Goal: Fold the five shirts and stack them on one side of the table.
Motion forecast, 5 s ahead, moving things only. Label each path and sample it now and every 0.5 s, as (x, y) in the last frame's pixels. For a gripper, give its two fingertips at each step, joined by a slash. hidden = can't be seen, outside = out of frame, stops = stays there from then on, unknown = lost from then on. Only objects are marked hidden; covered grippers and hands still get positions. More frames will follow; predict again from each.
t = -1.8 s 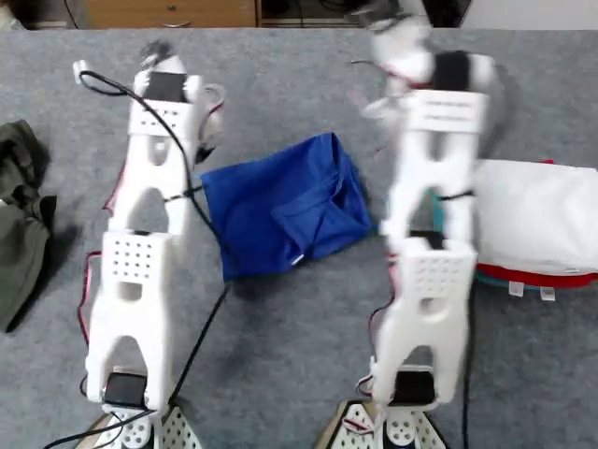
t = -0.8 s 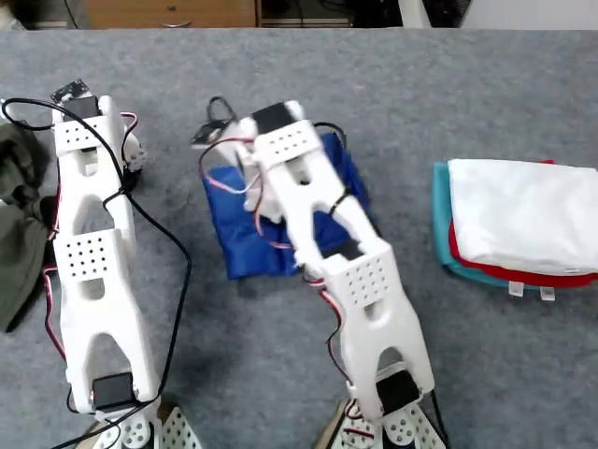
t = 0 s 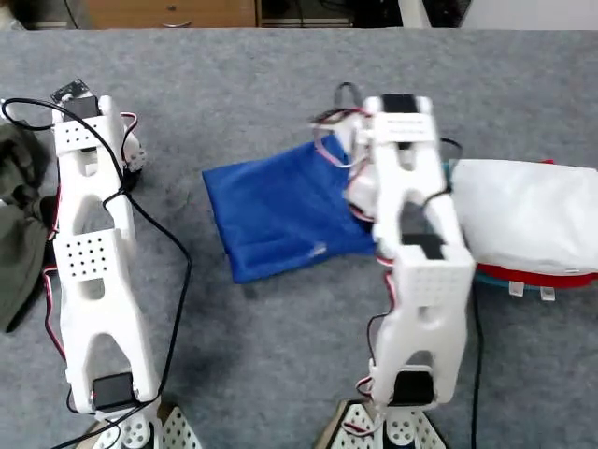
blue shirt: (290, 209) (291, 209) (289, 207) (288, 205) (288, 204) (287, 204) (287, 204) (287, 204) (290, 198) (346, 174) (453, 165)
left gripper: (114, 190)/(128, 188) (159, 185)/(174, 182) (200, 183)/(213, 181) (194, 177)/(206, 175) (171, 164)/(184, 162) (142, 195)/(153, 194) (116, 232)/(125, 231) (107, 246)/(117, 246) (107, 253)/(116, 253) (103, 268)/(112, 267) (97, 279)/(107, 277)
right gripper: (378, 220)/(371, 224) (381, 213)/(371, 219) (368, 217)/(359, 222) (371, 212)/(359, 220) (381, 203)/(366, 216) (366, 204)/(346, 215) (349, 207)/(324, 216) (345, 206)/(321, 216) (338, 203)/(328, 207) (395, 176)/(386, 179) (501, 172)/(494, 171)

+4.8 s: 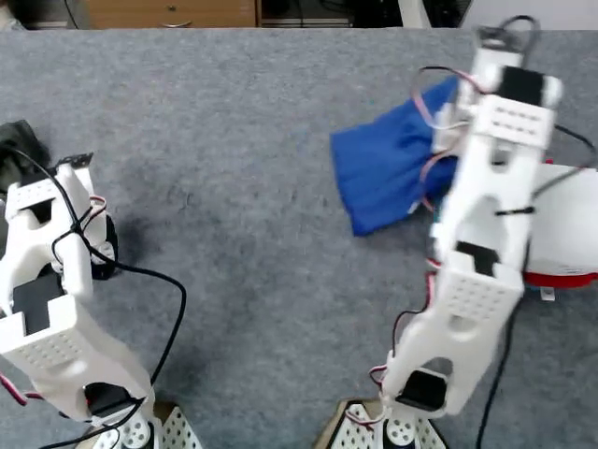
blue shirt: (413, 157) (512, 176) (538, 189) (550, 191) (548, 198) (540, 208) (540, 208) (539, 210) (538, 213) stops
white shirt: (526, 216) (536, 220) (543, 227) (547, 231) (547, 233) (545, 234) stops
right gripper: (458, 159)/(449, 159) (566, 192)/(560, 188) (582, 210)/(576, 206) outside outside outside (575, 194)/(555, 186) (581, 211)/(564, 203) (588, 229)/(574, 220) (594, 247)/(583, 238) outside

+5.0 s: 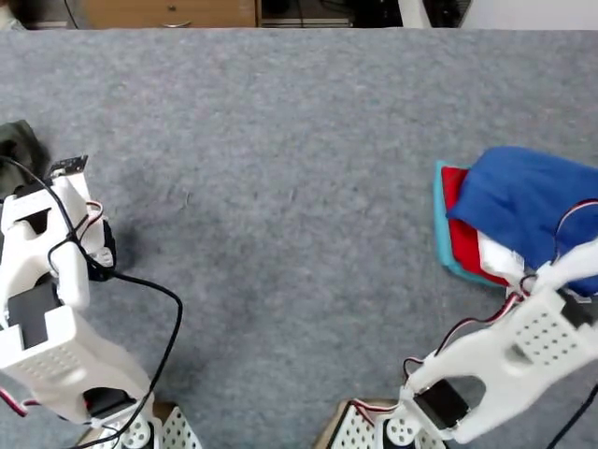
olive green shirt: (19, 223) (19, 223) (19, 223) (20, 206) (42, 194) (110, 202) (162, 224) (158, 235) (155, 246) stops
left gripper: (94, 281)/(104, 279) outside outside outside outside (138, 184)/(147, 181) (170, 217)/(178, 213) outside outside outside outside
right gripper: outside outside (523, 168)/(510, 161) (488, 193)/(475, 189) (459, 214)/(445, 213) (438, 220)/(424, 223) (387, 222)/(372, 228) (292, 236)/(275, 248) (197, 250)/(178, 267) (181, 245)/(162, 264) (186, 235)/(165, 256)

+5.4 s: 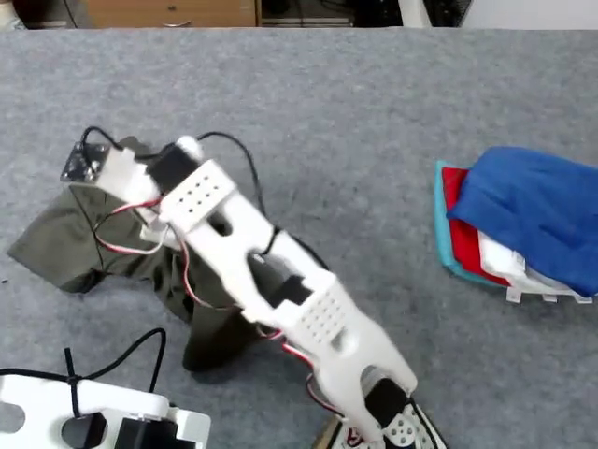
olive green shirt: (156, 250) (163, 250) (237, 229) (303, 217) (306, 217) (306, 217) (306, 217) (308, 214) (324, 217) (334, 209) (334, 213)
left gripper: outside outside outside (17, 351)/(35, 319) (50, 352)/(78, 314) (58, 360)/(89, 322) (58, 360)/(89, 322) (58, 360)/(89, 322) (91, 313)/(146, 277) (163, 264)/(219, 242) (213, 239)/(246, 229)
right gripper: (190, 227)/(168, 249) (196, 238)/(186, 248) (283, 186)/(276, 192) (386, 179)/(375, 186) (349, 185)/(331, 199) (227, 195)/(209, 210) (221, 201)/(214, 208) (216, 187)/(208, 194) (302, 136)/(295, 141) (372, 111)/(364, 115) (385, 128)/(378, 131)

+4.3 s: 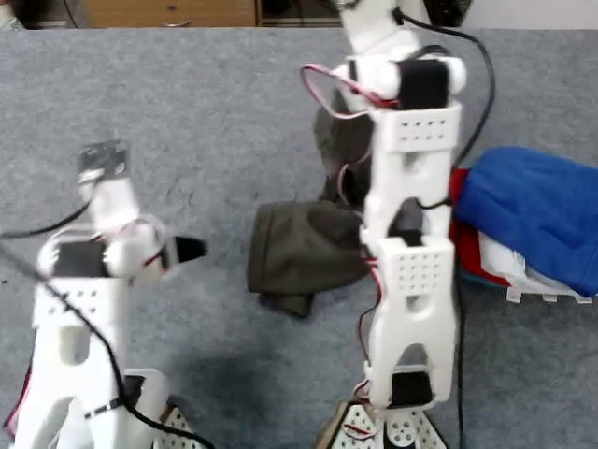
olive green shirt: (334, 208) (334, 211) (334, 215) (335, 214) (336, 213) (333, 211) (305, 151) (269, 175) (239, 230) (248, 240) (250, 240)
left gripper: (140, 276)/(206, 248) (190, 251)/(233, 235) (240, 226)/(260, 223) (259, 222)/(273, 220) (272, 220)/(280, 219) (255, 200)/(263, 199) (156, 127)/(163, 124) (122, 172)/(130, 169) (123, 261)/(131, 259) (120, 306)/(129, 304) (110, 309)/(119, 306)
right gripper: (365, 103)/(358, 108) (379, 120)/(371, 124) (392, 137)/(385, 140) (404, 137)/(397, 140) (414, 137)/(406, 139) (417, 132)/(409, 135) (437, 95)/(429, 99) (395, 138)/(387, 142) (342, 211)/(334, 216) (381, 263)/(372, 271) (414, 279)/(399, 295)

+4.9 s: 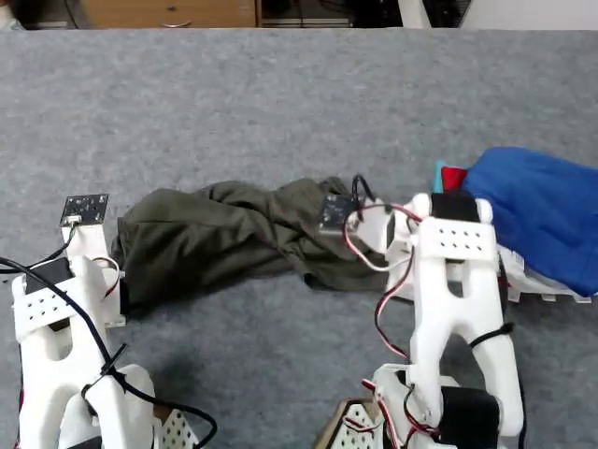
left gripper: (111, 310)/(120, 307) (103, 306)/(111, 303) (98, 304)/(107, 301) (98, 304)/(107, 301) (98, 304)/(107, 301) (99, 305)/(107, 302) (99, 305)/(107, 302) (99, 305)/(107, 302) (83, 300)/(129, 271) (104, 260)/(150, 237) (134, 211)/(170, 202)
right gripper: (415, 279)/(400, 295) (410, 277)/(394, 294) (411, 279)/(394, 297) (419, 285)/(404, 307) (416, 289)/(403, 310) (397, 285)/(389, 305) (393, 279)/(387, 287) (394, 270)/(388, 278) (380, 264)/(374, 271) (391, 271)/(383, 278) (408, 281)/(397, 290)

